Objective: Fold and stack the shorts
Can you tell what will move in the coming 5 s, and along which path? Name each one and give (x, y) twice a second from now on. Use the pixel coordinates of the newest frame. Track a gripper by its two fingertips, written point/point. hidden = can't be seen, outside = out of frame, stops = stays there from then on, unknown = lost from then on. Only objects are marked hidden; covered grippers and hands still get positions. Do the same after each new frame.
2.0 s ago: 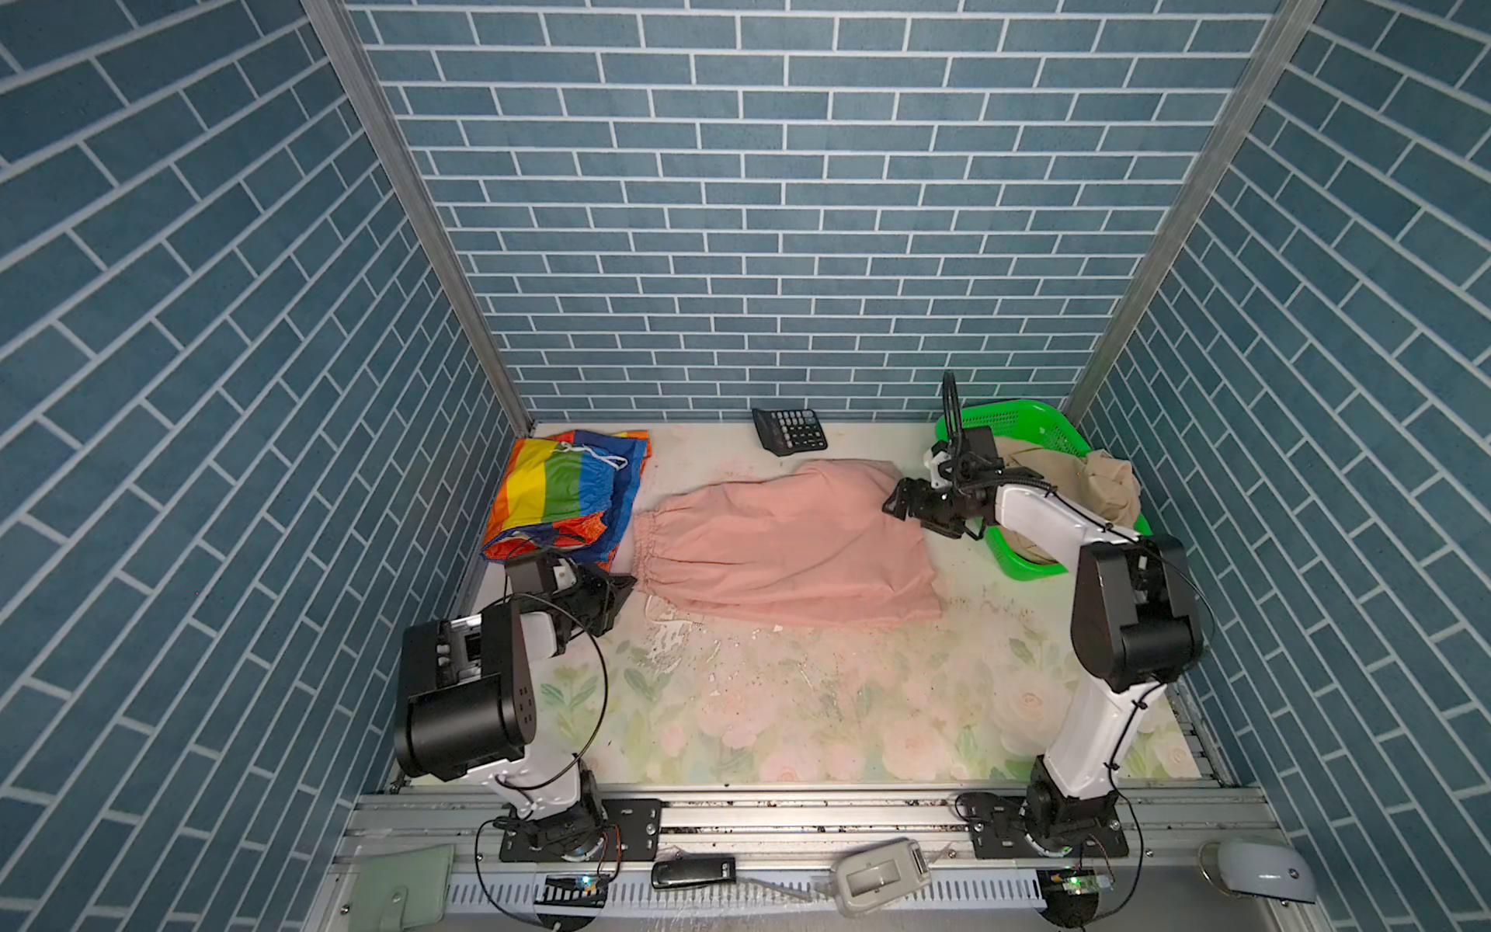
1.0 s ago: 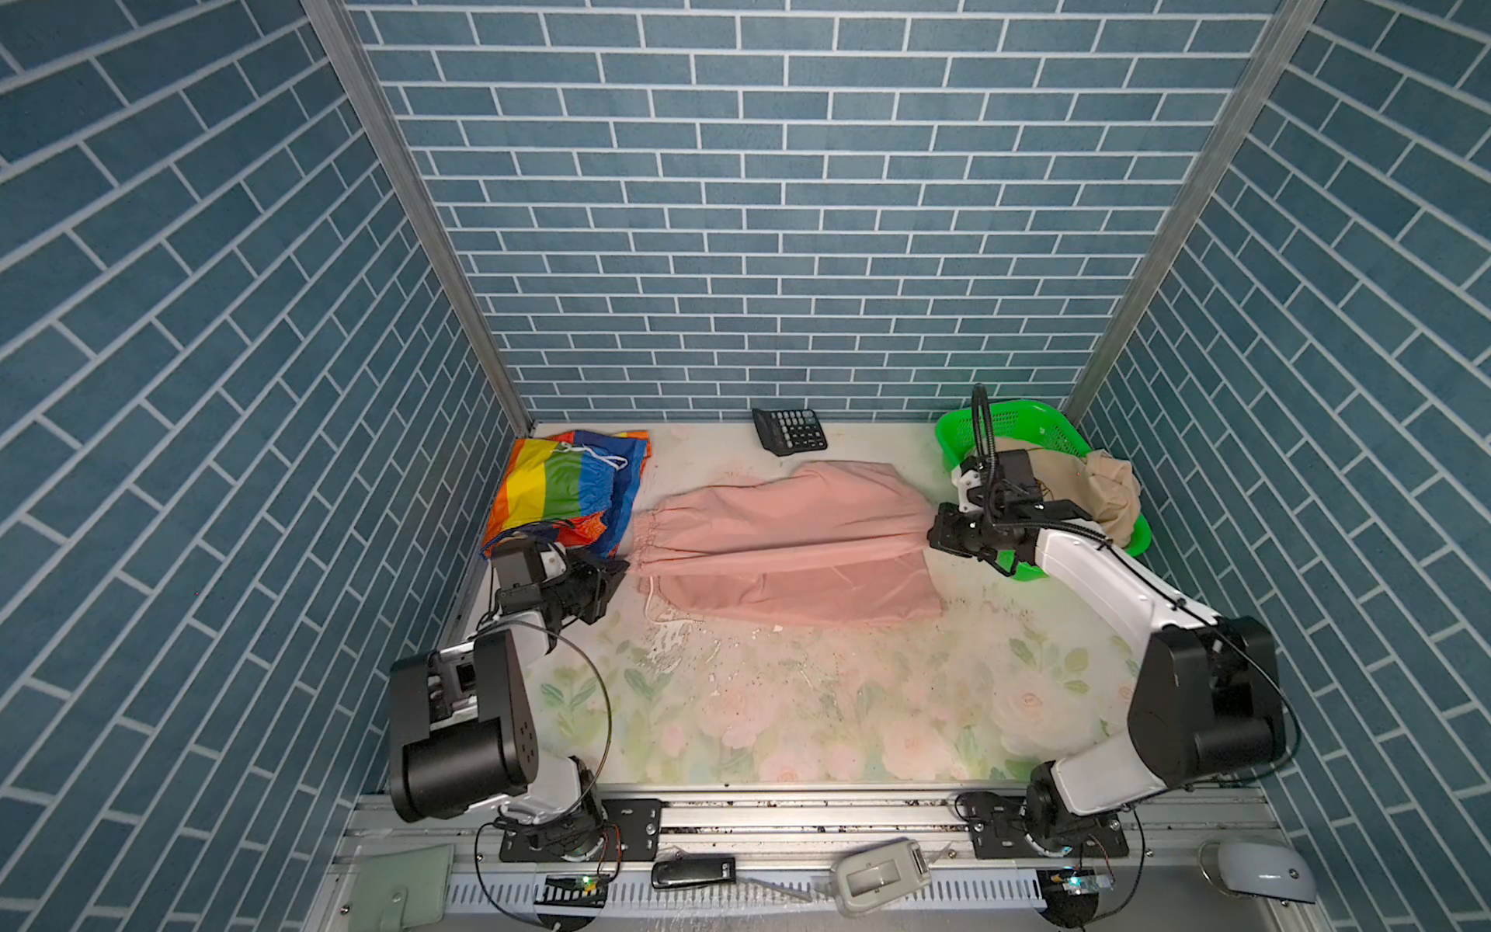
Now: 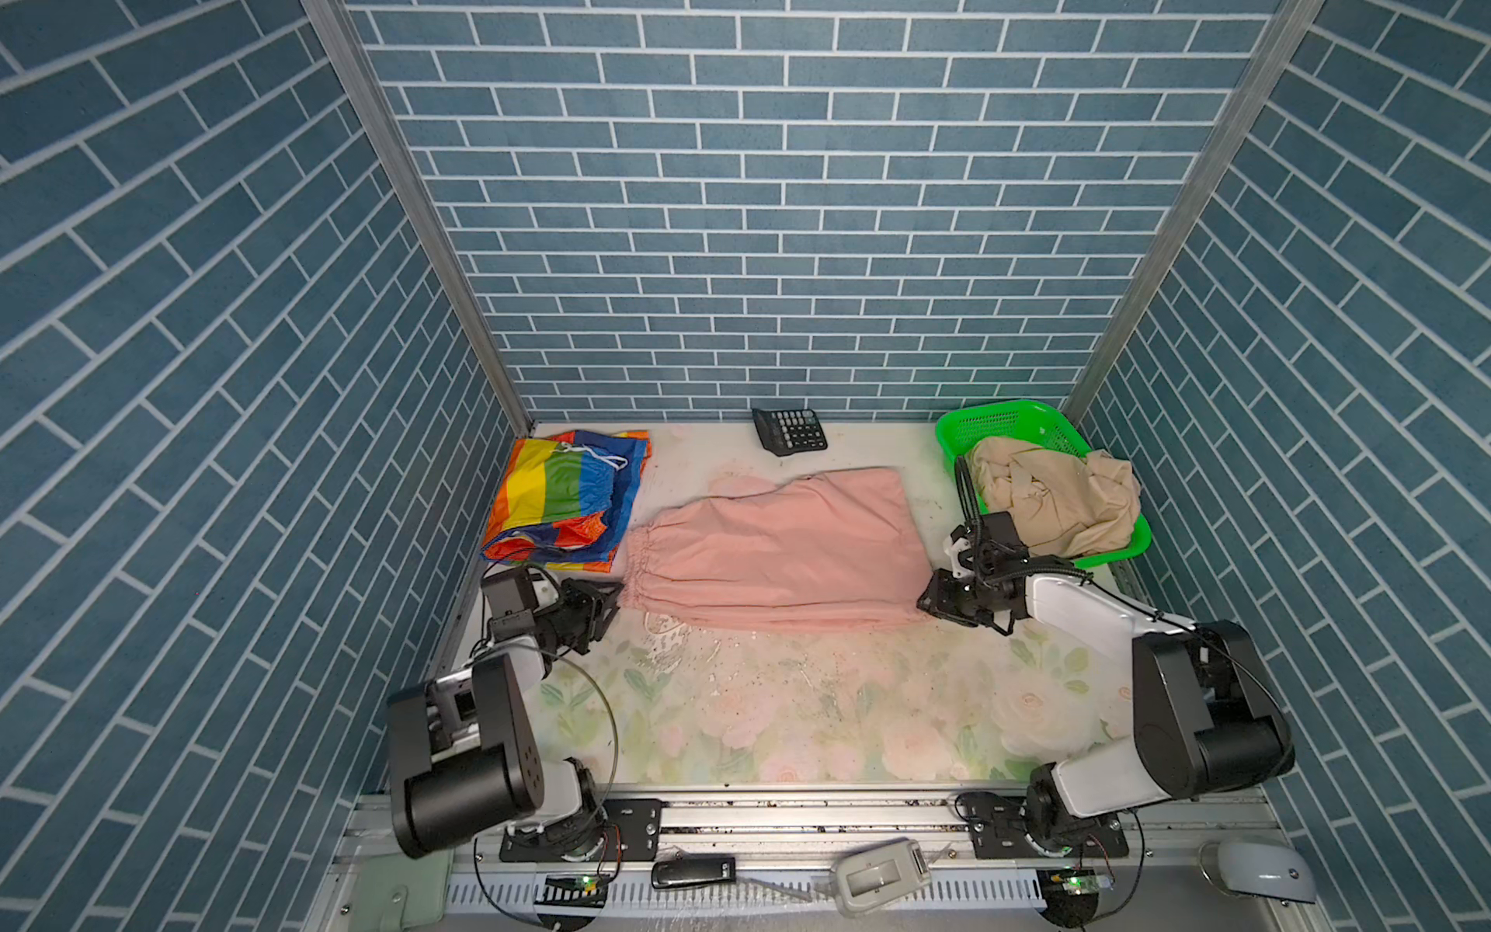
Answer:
robot's left gripper: (618, 603)/(622, 585) (640, 526)/(669, 488) (663, 554)/(692, 516) (638, 577)/(663, 538) (634, 548)/(667, 511) (644, 554)/(677, 516) (633, 559)/(667, 523) (627, 541)/(667, 506) (639, 605)/(678, 570) (649, 603)/(692, 573) (597, 626)/(643, 590)
robot's right gripper: (919, 604)/(936, 610) (872, 495)/(913, 508) (788, 487)/(817, 502) (832, 465)/(856, 483) (801, 452)/(827, 463) (737, 487)/(762, 495) (781, 463)/(805, 476) (820, 488)/(848, 499) (843, 591)/(875, 604) (872, 597)/(904, 611) (873, 578)/(908, 588)

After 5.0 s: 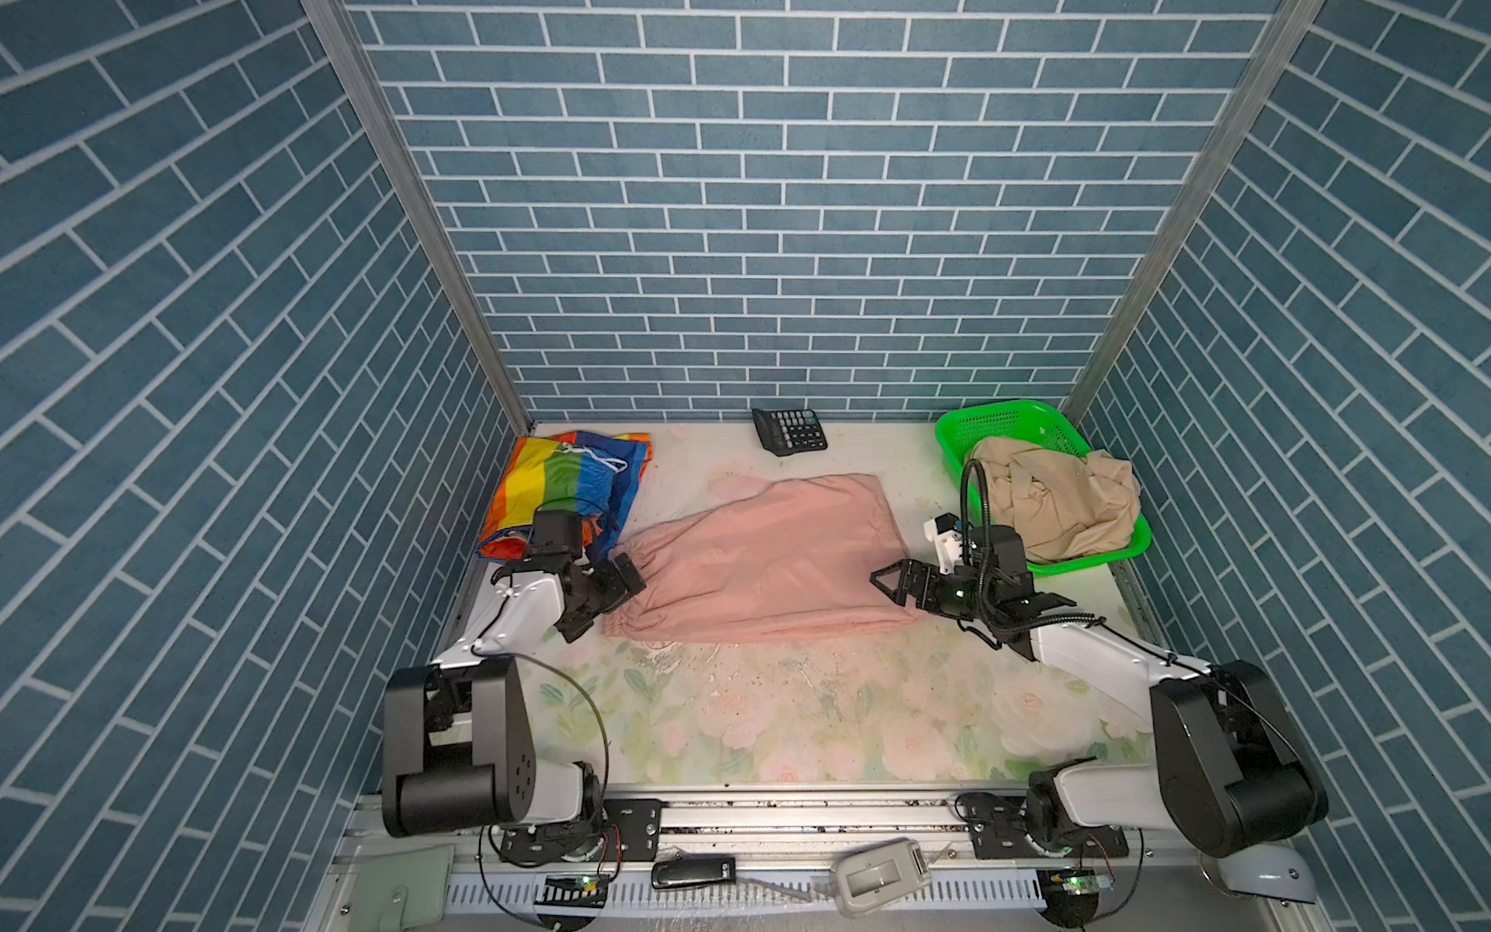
pink shorts: (774, 564) (776, 564) (783, 562) (786, 559) (790, 557) (790, 559) (790, 559) (797, 562) (797, 562) (797, 562) (811, 562)
robot's left gripper: (595, 619)/(642, 584) (607, 616)/(642, 589) (642, 596)/(645, 594) (645, 579)/(648, 578) (655, 551)/(659, 551) (657, 553)/(661, 553) (658, 551)/(662, 551) (677, 539)/(681, 539) (678, 535)/(682, 535) (678, 535)/(682, 535) (725, 511)/(728, 513)
robot's right gripper: (873, 577)/(908, 588) (868, 588)/(903, 601) (867, 580)/(901, 592) (866, 580)/(902, 593) (770, 590)/(799, 598) (711, 623)/(741, 627) (749, 546)/(778, 560) (732, 482)/(762, 503) (702, 484)/(729, 507) (726, 469)/(753, 496) (858, 469)/(880, 501)

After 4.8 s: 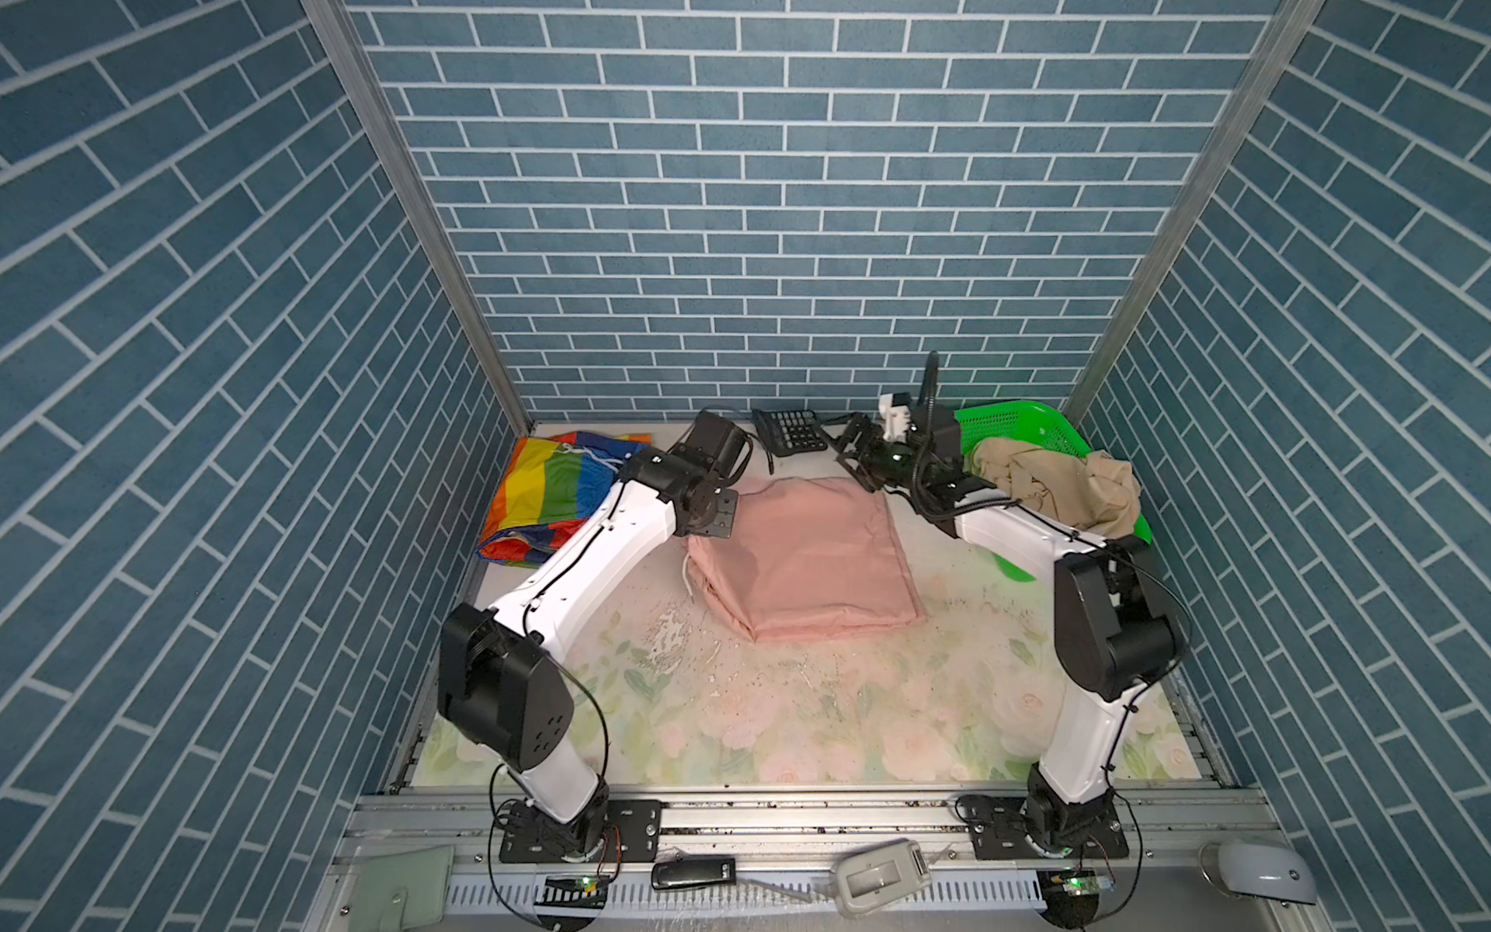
pink shorts: (806, 559) (819, 565) (832, 571) (835, 574) (838, 576) (839, 571) (836, 564) (836, 564) (836, 564) (836, 564) (818, 548)
robot's left gripper: (701, 516)/(706, 517) (763, 507)/(766, 509) (806, 524)/(810, 526) (836, 525)/(840, 526) (854, 519)/(858, 519) (847, 502)/(892, 507) (793, 478)/(847, 467) (786, 498)/(832, 480) (760, 499)/(801, 492) (765, 511)/(770, 511) (738, 511)/(739, 511)
robot's right gripper: (814, 427)/(835, 457) (867, 527)/(896, 555) (866, 542)/(894, 568) (864, 539)/(889, 562) (862, 542)/(885, 562) (870, 560)/(894, 582) (886, 544)/(925, 560) (850, 551)/(893, 557) (845, 543)/(876, 544) (860, 548)/(861, 548) (868, 537)/(871, 538)

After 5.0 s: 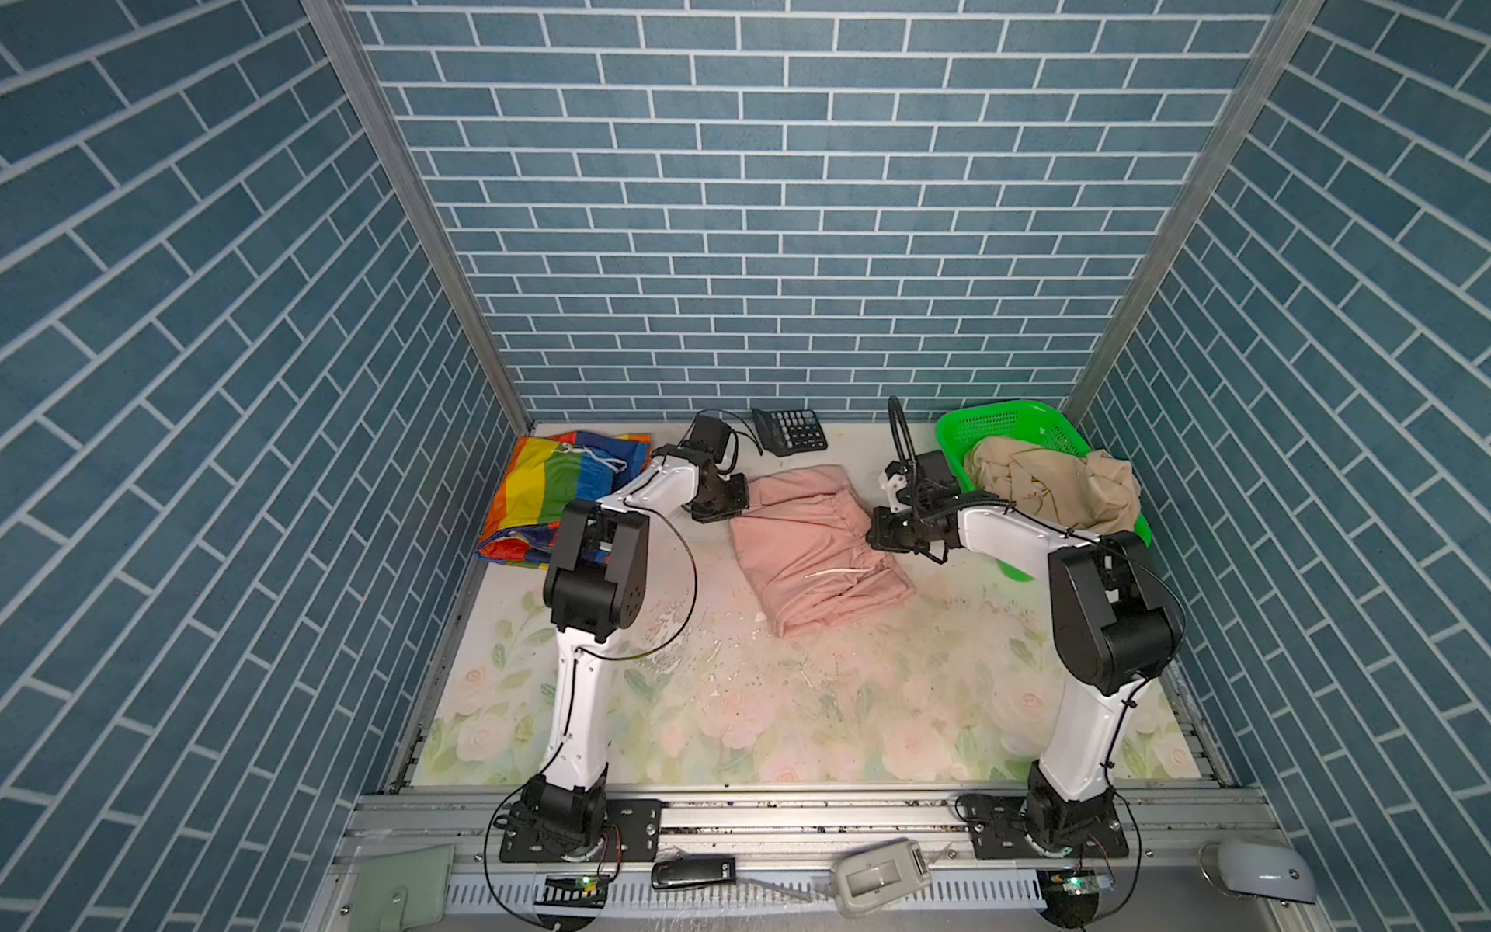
pink shorts: (818, 548) (813, 548) (813, 548) (811, 548) (808, 548) (807, 549) (806, 550) (808, 550) (795, 550) (756, 550) (699, 529)
robot's left gripper: (738, 511)/(739, 511) (712, 505)/(748, 492) (763, 515)/(798, 487) (741, 524)/(774, 496) (743, 513)/(777, 486) (741, 512)/(775, 485) (711, 495)/(755, 477) (717, 565)/(762, 552) (738, 564)/(754, 563) (705, 533)/(706, 533) (647, 483)/(648, 484)
robot's right gripper: (868, 537)/(871, 538) (855, 523)/(888, 529) (816, 544)/(849, 556) (826, 562)/(857, 573) (744, 596)/(774, 593) (744, 639)/(774, 633) (862, 523)/(903, 533) (886, 551)/(928, 567) (892, 551)/(933, 567) (888, 549)/(930, 565) (824, 552)/(865, 557)

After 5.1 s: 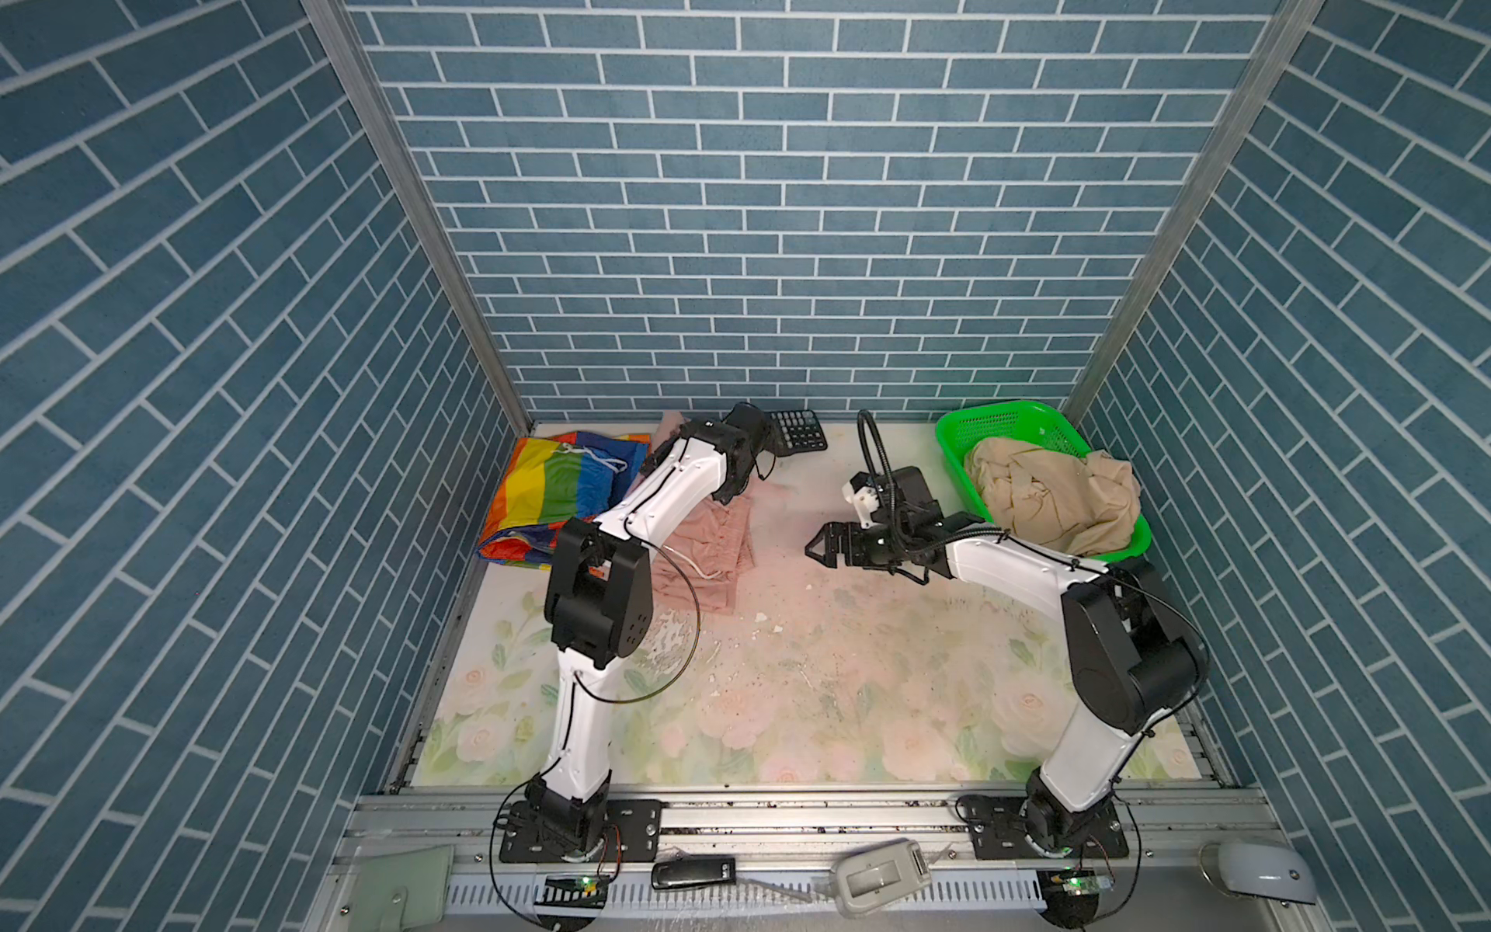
pink shorts: (690, 522) (620, 483) (593, 464) (581, 469) (573, 479) stops
beige shorts: (1053, 496) (1053, 496) (1053, 496) (1053, 496) (1053, 496) (1052, 497) (1050, 499) (1047, 501) (1043, 501) (1018, 446) (936, 425)
robot's left gripper: (642, 470)/(642, 471) (595, 436)/(596, 437) (587, 406)/(588, 407) (560, 405)/(561, 406) (511, 414)/(512, 415) (526, 428)/(535, 441) (564, 331)/(610, 370) (815, 413)/(861, 458) (877, 471)/(916, 519) (870, 447)/(917, 491) (694, 423)/(765, 436)
robot's right gripper: (806, 551)/(847, 554) (764, 537)/(804, 538) (748, 534)/(786, 536) (742, 530)/(778, 534) (740, 532)/(775, 538) (739, 541)/(775, 549) (812, 487)/(852, 496) (1002, 474)/(1056, 497) (1003, 507)/(1030, 516) (1044, 431)/(1045, 432) (877, 353)/(879, 353)

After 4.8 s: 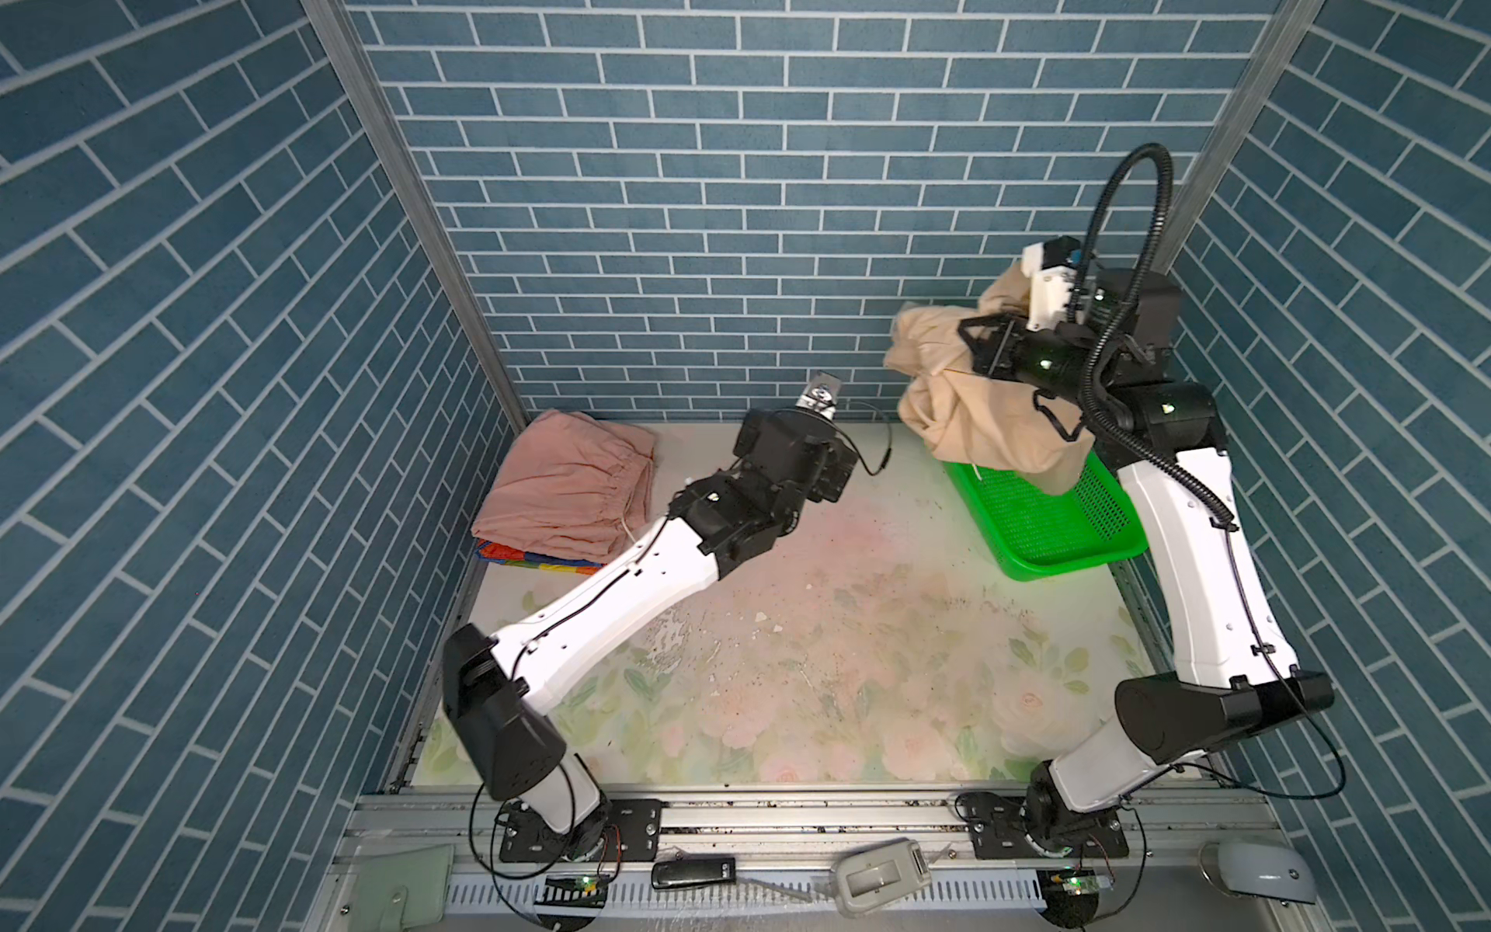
beige shorts: (992, 384) (822, 508) (822, 508) (836, 502) (863, 495) (853, 501) (846, 501) (843, 501) (835, 499) (807, 489) (801, 496)
robot's left gripper: (771, 417)/(836, 445) (658, 477)/(726, 481) (707, 544)/(765, 544) (715, 559)/(771, 555) (731, 575)/(785, 571) (731, 573)/(783, 567) (710, 552)/(753, 533) (729, 538)/(748, 526) (732, 532)/(733, 532) (702, 433)/(703, 433) (704, 442)/(704, 442)
robot's right gripper: (961, 326)/(963, 326) (822, 500)/(860, 509) (855, 569)/(899, 573) (881, 499)/(882, 499) (973, 518)/(974, 519) (923, 517)/(978, 524) (905, 551)/(958, 553) (901, 546)/(954, 549) stops

